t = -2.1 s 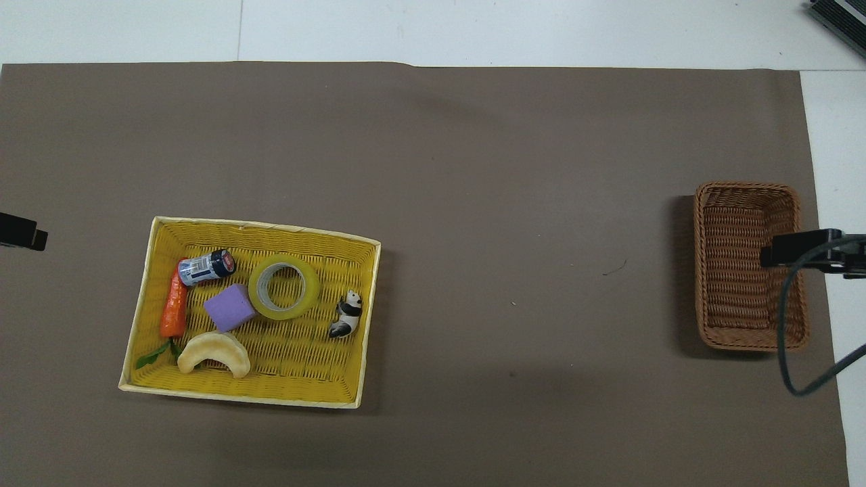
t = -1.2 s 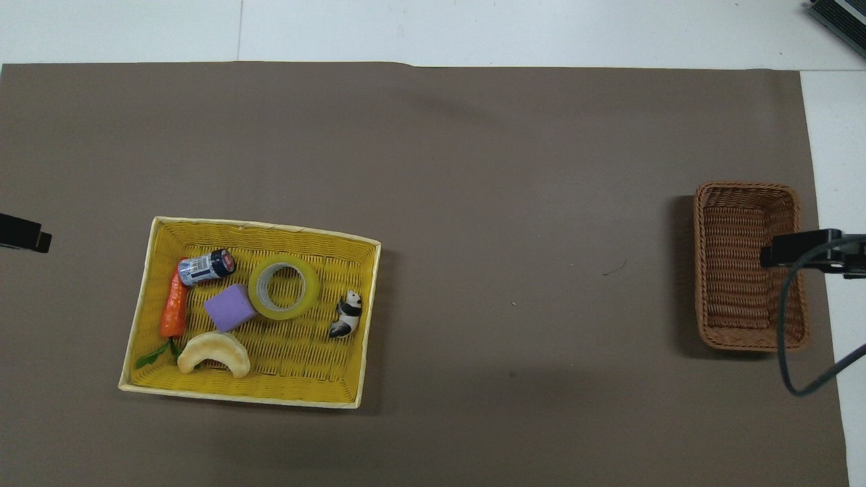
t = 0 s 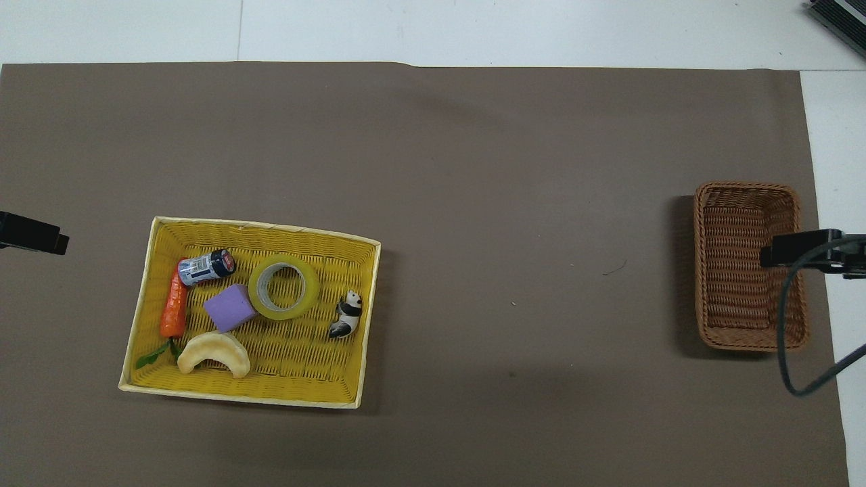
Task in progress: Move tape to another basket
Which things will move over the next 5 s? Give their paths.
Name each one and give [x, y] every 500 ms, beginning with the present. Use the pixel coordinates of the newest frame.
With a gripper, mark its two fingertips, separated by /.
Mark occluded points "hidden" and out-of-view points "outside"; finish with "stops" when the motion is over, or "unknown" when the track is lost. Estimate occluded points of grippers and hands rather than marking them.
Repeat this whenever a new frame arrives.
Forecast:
yellow tape roll: [284, 287] [284, 287] [284, 287] [284, 287] [284, 287] [284, 287] [286, 288] [298, 296] [292, 287] [281, 272] [337, 287]
robot's left gripper: [57, 244]/outside [106, 276]/[35, 263] [181, 279]/[120, 262] [236, 285]/[181, 267] [273, 274]/[229, 258] [276, 279]/[240, 266] [275, 286]/[251, 278] [285, 294]/[274, 291] [273, 278]/[261, 275] [259, 267]/[246, 264] [316, 286]/[303, 285]

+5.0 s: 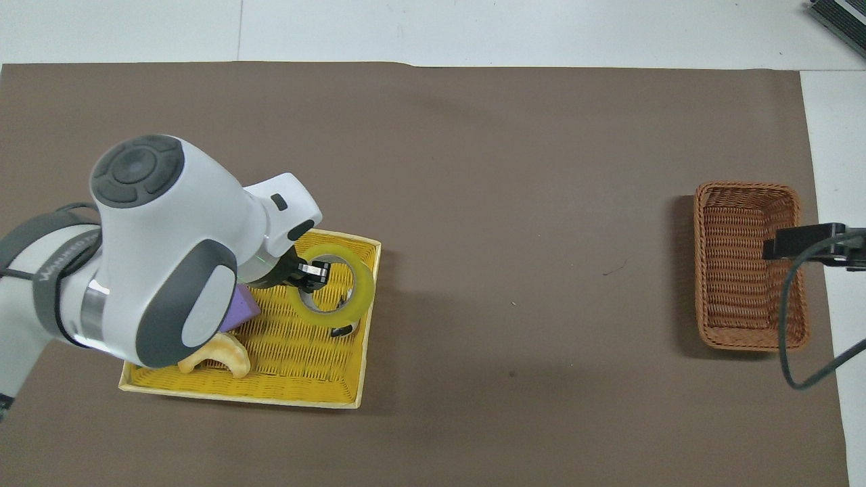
yellow tape roll: [332, 285] [419, 314] [512, 340] [562, 331] [586, 315] [602, 301] [622, 292] [664, 288] [736, 279] [779, 256] [764, 252]
robot's left gripper: [309, 284]/[296, 282] [395, 316]/[380, 317] [498, 354]/[483, 358] [540, 334]/[525, 340] [568, 326]/[555, 334] [586, 316]/[575, 326] [604, 307]/[579, 333] [621, 290]/[584, 349] [604, 272]/[581, 340] [491, 238]/[458, 294] [405, 233]/[358, 268]
robot's right gripper: [848, 261]/[770, 251] [844, 235]/[764, 226] [778, 236]/[708, 235] [672, 288]/[621, 299] [649, 293]/[604, 311] [631, 300]/[604, 313] [634, 299]/[622, 304] [667, 291]/[666, 291] [728, 286]/[727, 286] [778, 256]/[777, 256] [768, 260]/[767, 260]

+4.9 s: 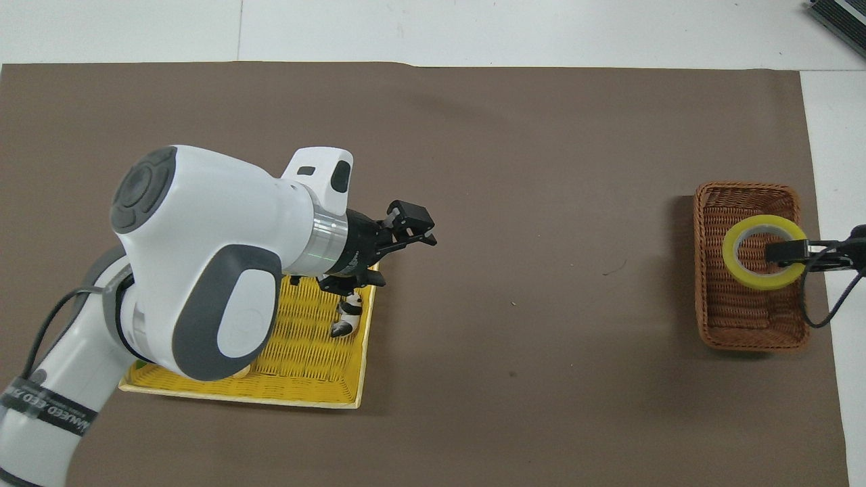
yellow tape roll: [766, 252] [756, 253] [748, 258] [750, 261] stops
robot's left gripper: [427, 237]/[381, 275] [340, 228]/[283, 251] [256, 219]/[194, 225] [183, 216]/[119, 215] [118, 232]/[49, 230] [114, 238]/[42, 234] [87, 264]/[12, 263] [77, 266]/outside [82, 266]/outside [73, 265]/outside [72, 265]/outside
robot's right gripper: [768, 261]/[768, 261] [758, 262]/[757, 262] [755, 266]/[747, 264] [772, 269]/[744, 260] [812, 235]/[781, 228] [840, 193]/[794, 196] [813, 200]/[751, 197] [814, 223]/[742, 216] [847, 231]/[769, 223] [841, 241]/[763, 234] [837, 250]/[760, 244]

